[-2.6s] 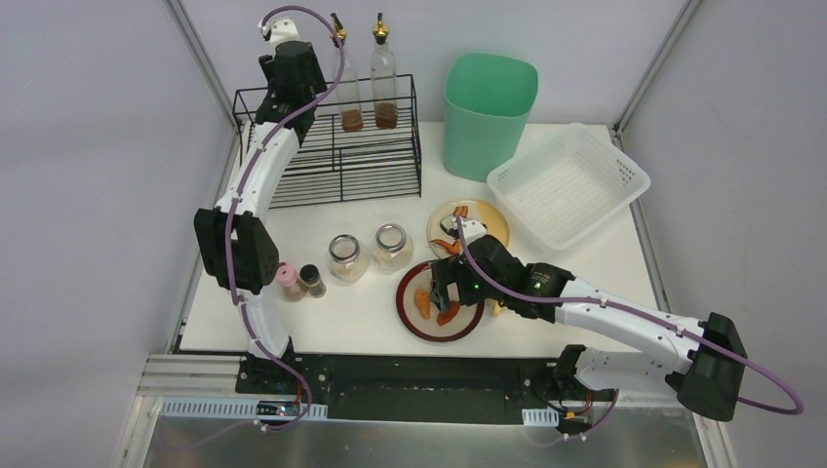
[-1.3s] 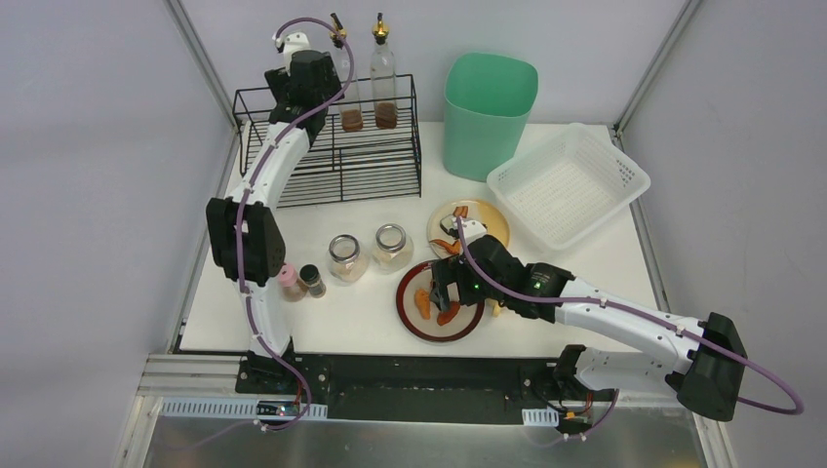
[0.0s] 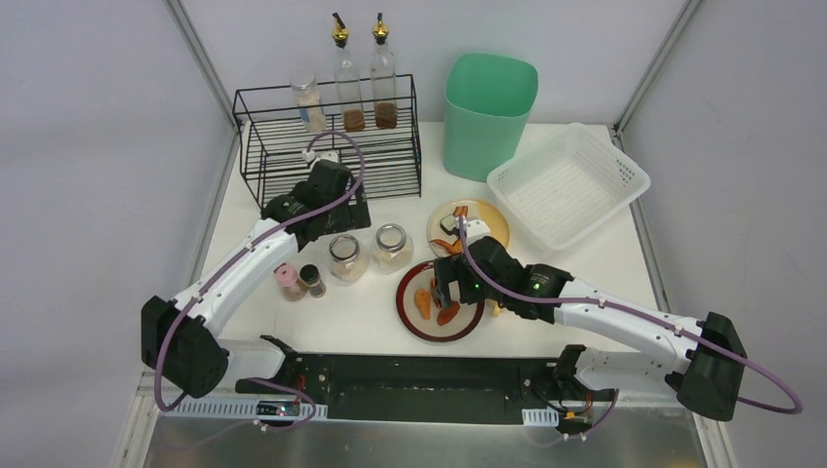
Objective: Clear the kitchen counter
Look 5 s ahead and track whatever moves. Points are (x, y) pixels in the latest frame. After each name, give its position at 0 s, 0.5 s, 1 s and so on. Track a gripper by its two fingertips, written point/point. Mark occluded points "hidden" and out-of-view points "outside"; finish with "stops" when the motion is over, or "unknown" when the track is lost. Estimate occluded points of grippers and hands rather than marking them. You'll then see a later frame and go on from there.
round glass jar: (346, 259) (347, 259) (349, 260) (349, 260) (350, 260) (357, 206) (364, 159) (370, 131) (382, 130) (386, 129) (391, 129)
robot's left gripper: (325, 223)/(363, 217) (333, 243)/(370, 240) (330, 249)/(364, 246) (333, 250)/(361, 247) (336, 248)/(363, 247) (337, 207)/(366, 206) (355, 143)/(385, 144) (350, 114)/(377, 111) (365, 119)/(391, 114) (370, 119)/(395, 114) (369, 118)/(403, 112)

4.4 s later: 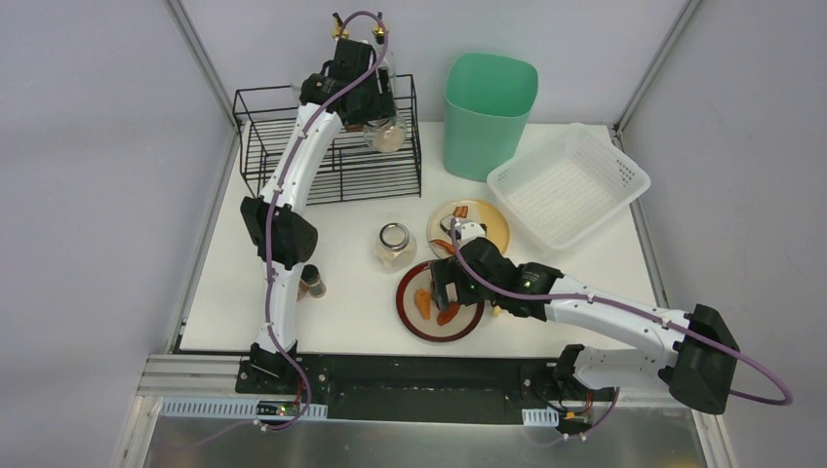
round glass jar: (394, 246) (394, 246) (394, 246) (394, 246) (394, 246) (394, 246) (395, 245) (393, 241) (387, 221) (373, 174) (353, 142)
robot's left gripper: (369, 119)/(394, 113) (370, 118)/(403, 112) (374, 126)/(412, 124) (376, 176)/(416, 183) (365, 223)/(403, 230) (377, 235)/(412, 239) (382, 236)/(411, 240) (382, 236)/(408, 240) (374, 208)/(402, 213) (353, 152)/(384, 156) (332, 126)/(362, 127)
robot's right gripper: (433, 296)/(467, 283) (433, 296)/(467, 283) (433, 295)/(467, 283) (447, 277)/(484, 269) (468, 259)/(505, 257) stops

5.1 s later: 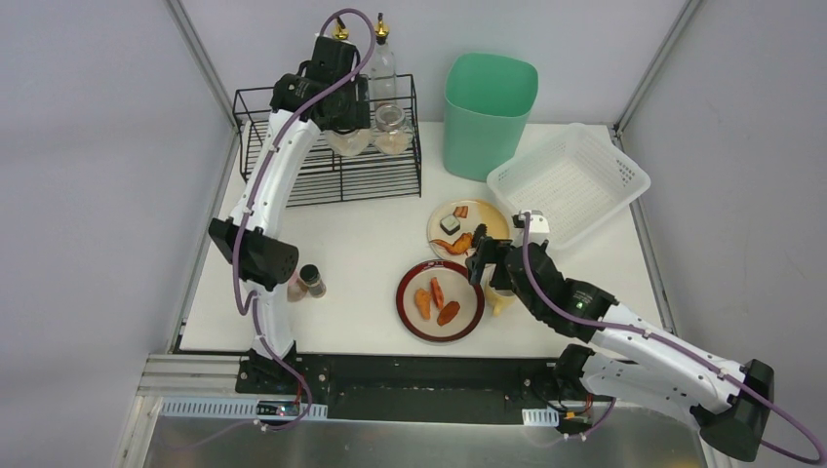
robot's left gripper: (332, 123)/(361, 123) (328, 127)/(355, 124) (330, 130)/(356, 126) (328, 128)/(359, 124) (326, 124)/(362, 119) (320, 146)/(362, 144) (284, 215)/(327, 207) (269, 250)/(309, 235) (257, 270)/(292, 248) (267, 284)/(297, 260) (273, 275)/(288, 263)
robot's right gripper: (468, 259)/(505, 259) (466, 261)/(503, 260) (465, 260)/(502, 260) (465, 260)/(501, 260) (465, 260)/(501, 260) (464, 261)/(500, 261) (460, 266)/(496, 264) (456, 270)/(492, 267) stops

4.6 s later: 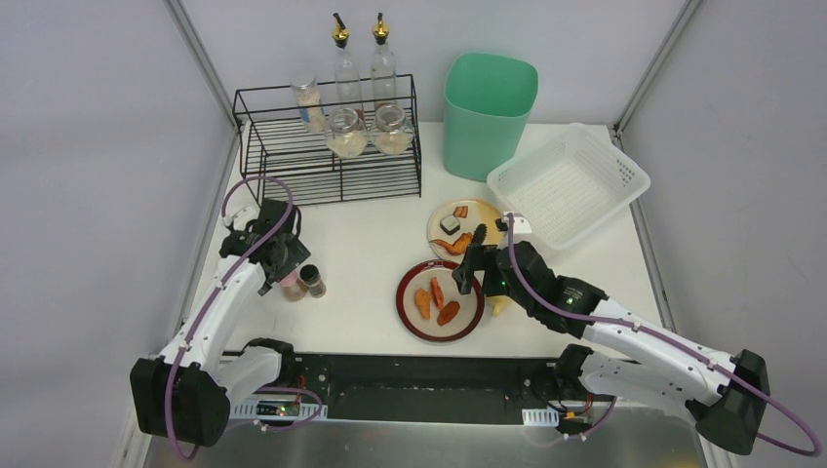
pink-capped spice shaker: (289, 282) (289, 279) (285, 259) (279, 206) (290, 163) (300, 141) stops
robot's left gripper: (269, 282)/(295, 260) (273, 274)/(287, 262) (267, 250)/(282, 238) (257, 199)/(273, 188) (273, 144)/(290, 136) (283, 127)/(300, 120) (286, 131)/(302, 125) (284, 134)/(310, 123) (280, 138)/(316, 123) (282, 186)/(322, 173) (288, 255)/(328, 244)

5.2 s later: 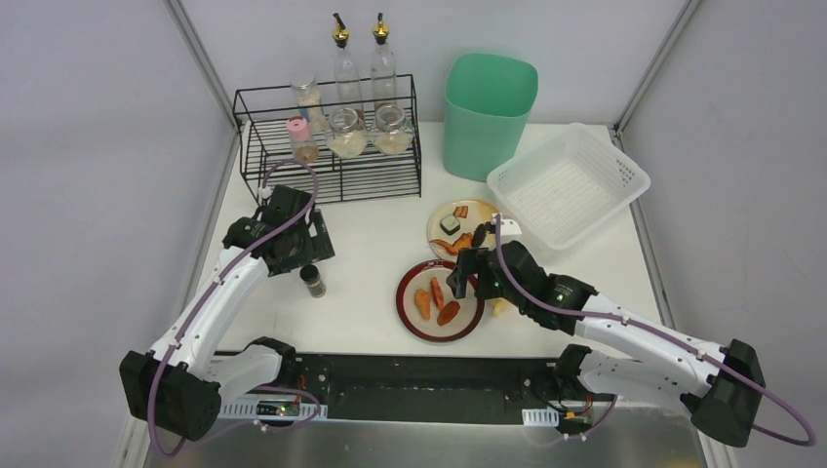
black-capped pepper shaker: (313, 281) (313, 281) (315, 281) (318, 264) (304, 209) (276, 163) (266, 150) stops
robot's left gripper: (290, 265)/(326, 254) (297, 271)/(327, 261) (309, 272)/(321, 268) (310, 258)/(324, 253) (294, 203)/(308, 197) (265, 156)/(279, 149) (258, 146)/(270, 138) (259, 146)/(270, 138) (259, 144)/(270, 135) (255, 151)/(277, 133) (252, 157)/(276, 137)

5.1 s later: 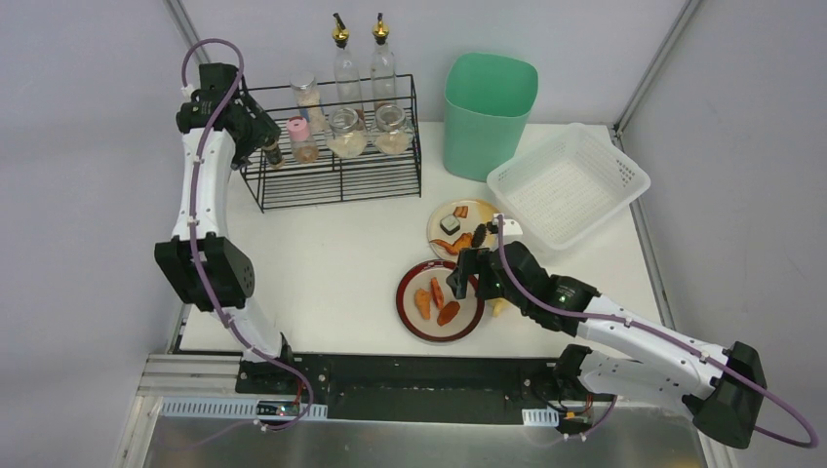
yellow mug: (501, 291) (501, 291) (501, 291) (501, 291) (501, 291) (501, 291) hidden hidden hidden (534, 213) (547, 190)
robot's left gripper: (250, 159)/(274, 138) (258, 179)/(287, 158) (310, 219)/(341, 210) (364, 254)/(393, 252) (372, 267)/(400, 264) (370, 278)/(397, 275) (369, 281)/(396, 278) stops
robot's right gripper: (448, 279)/(483, 274) (449, 279)/(483, 274) (463, 257)/(501, 254) (474, 274)/(513, 274) (484, 313)/(521, 318) (483, 300)/(517, 308) (492, 299)/(508, 303) (506, 303)/(509, 303) (510, 263)/(514, 263) (545, 216)/(549, 217) (552, 202)/(556, 202)

